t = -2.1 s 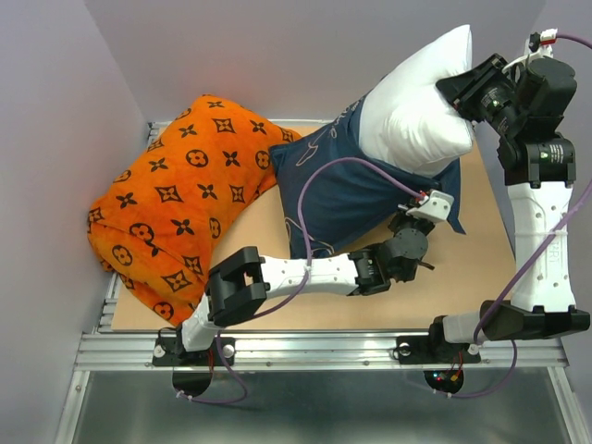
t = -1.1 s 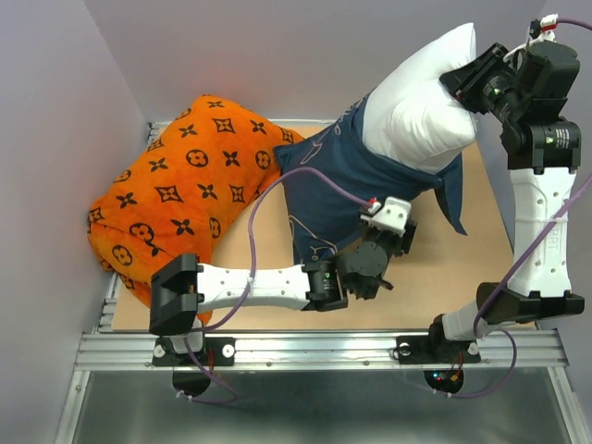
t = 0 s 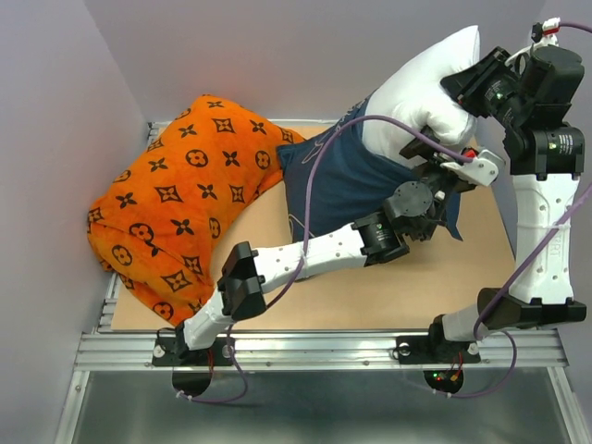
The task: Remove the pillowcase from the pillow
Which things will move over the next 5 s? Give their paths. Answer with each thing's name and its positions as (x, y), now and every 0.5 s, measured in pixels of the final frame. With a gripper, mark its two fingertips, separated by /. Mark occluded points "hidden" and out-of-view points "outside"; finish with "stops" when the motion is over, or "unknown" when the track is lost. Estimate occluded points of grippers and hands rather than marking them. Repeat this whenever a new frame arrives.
white pillow: (382, 142) (387, 135) (322, 95) (305, 96) (288, 101) (273, 107) (275, 107) (289, 137) (299, 160) (303, 154) (304, 153)
navy blue pillowcase: (354, 181) (364, 175) (331, 152) (318, 150) (305, 157) (290, 167) (307, 151) (331, 168) (344, 188) stops
robot's left gripper: (429, 123)/(464, 145) (428, 111)/(428, 111) (286, 57)/(287, 57) (272, 72)/(274, 71) (261, 70)/(262, 70) (214, 74)/(215, 73) (204, 84)/(206, 83) (218, 116)/(220, 115) (227, 116)/(229, 115) (234, 111)/(236, 110) (236, 109)/(238, 108)
robot's right gripper: (441, 78)/(446, 82) (433, 64)/(449, 76) (402, 83)/(423, 95) (355, 124)/(371, 134) (327, 94)/(339, 101) (324, 151)/(324, 151) (323, 151)/(323, 151) (362, 104)/(362, 104) (335, 143)/(354, 142) (308, 183)/(320, 178) (315, 196)/(328, 191)

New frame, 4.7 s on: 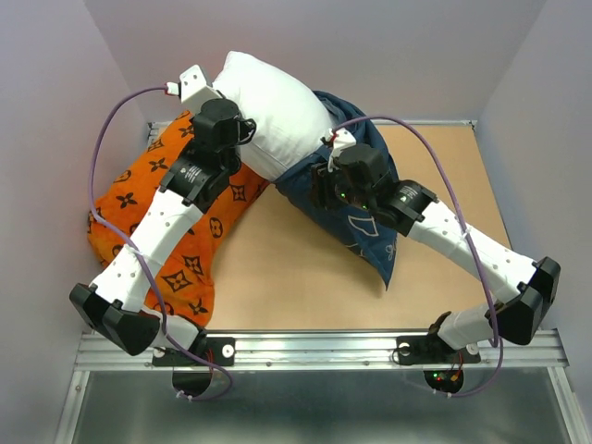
white pillow: (303, 153) (304, 153) (304, 153) (302, 153) (309, 150) (323, 156) (322, 174) (310, 175) (312, 170) stops
navy blue pillowcase: (346, 185) (346, 185) (346, 185) (343, 176) (353, 163) (377, 161) (373, 185) (354, 197) stops
robot's left gripper: (235, 111)/(237, 110) (236, 109)/(238, 108) (236, 109)/(238, 108) (218, 98)/(219, 97) (206, 103)/(207, 102) (232, 116)/(234, 115) (240, 111)/(242, 110) (233, 108)/(266, 101) (220, 187)/(245, 170) (244, 206)/(263, 190) (247, 202)/(264, 186)
robot's right gripper: (308, 194)/(322, 188) (314, 198)/(330, 192) (319, 197)/(332, 193) (345, 190)/(345, 190) (395, 159)/(395, 159) (412, 150)/(412, 150) (392, 129)/(392, 129) (371, 131)/(391, 136) (348, 120)/(378, 122) (296, 226)/(321, 211) (294, 240)/(313, 225)

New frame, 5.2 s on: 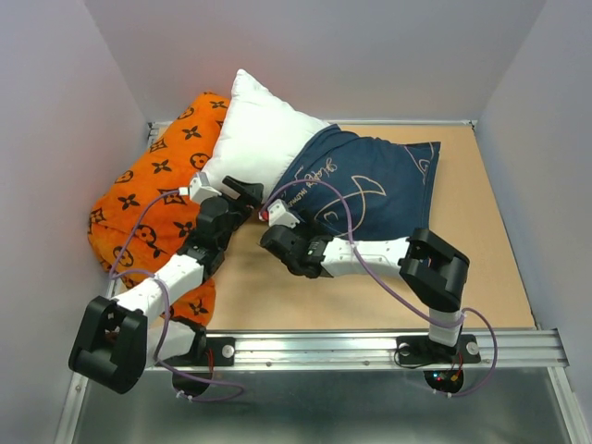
white pillow: (314, 169) (314, 169) (314, 169) (312, 166) (312, 164) (318, 167) (305, 163) (294, 153) (294, 142) (292, 135) (292, 129)
navy blue pillowcase: (359, 195) (359, 195) (359, 195) (358, 194) (357, 193) (357, 196) (340, 207) (350, 203) (350, 199) (358, 195) (368, 188)
robot's left gripper: (245, 202)/(261, 185) (249, 205)/(265, 190) (253, 200)/(265, 189) (253, 193)/(268, 180) (253, 178)/(268, 164) (269, 153)/(269, 153) (254, 123)/(254, 123) (238, 112)/(238, 112) (221, 90)/(221, 90) (210, 79)/(210, 79) (199, 78)/(199, 78)
robot's right gripper: (299, 236)/(317, 223) (298, 220)/(314, 210) (307, 213)/(307, 213) (313, 193)/(313, 193) (313, 196)/(313, 196) (319, 194)/(319, 194) (351, 201)/(351, 201) (381, 197)/(381, 197) (401, 182)/(401, 182) (422, 172)/(422, 172) (449, 165)/(449, 165)

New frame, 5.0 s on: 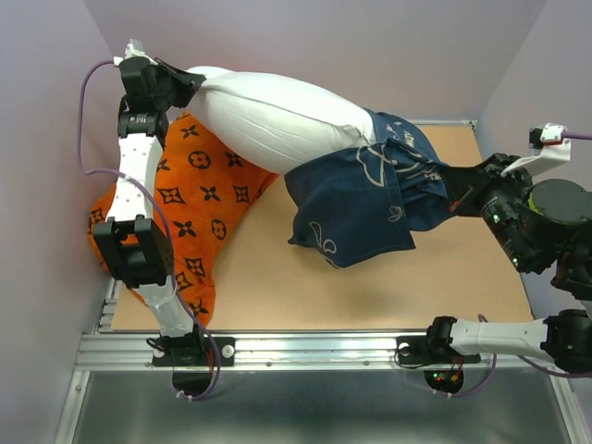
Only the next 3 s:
white pillow: (292, 129) (248, 155) (232, 178) (273, 201) (302, 212) (296, 202) (290, 193)
navy blue pillowcase: (368, 188) (464, 221) (498, 239) (437, 239) (400, 238) (400, 241) (400, 244)
robot's left gripper: (199, 78)/(199, 78) (155, 89)/(155, 89) (189, 83)/(189, 83) (297, 104)/(297, 104) (347, 127)/(353, 127) (324, 107)/(351, 106) (264, 130)/(296, 129)
robot's right gripper: (449, 165)/(449, 165) (575, 157)/(575, 157) (414, 158)/(414, 158) (407, 165)/(407, 165) (445, 193)/(445, 193) (429, 171)/(456, 189) (370, 167)/(399, 175)

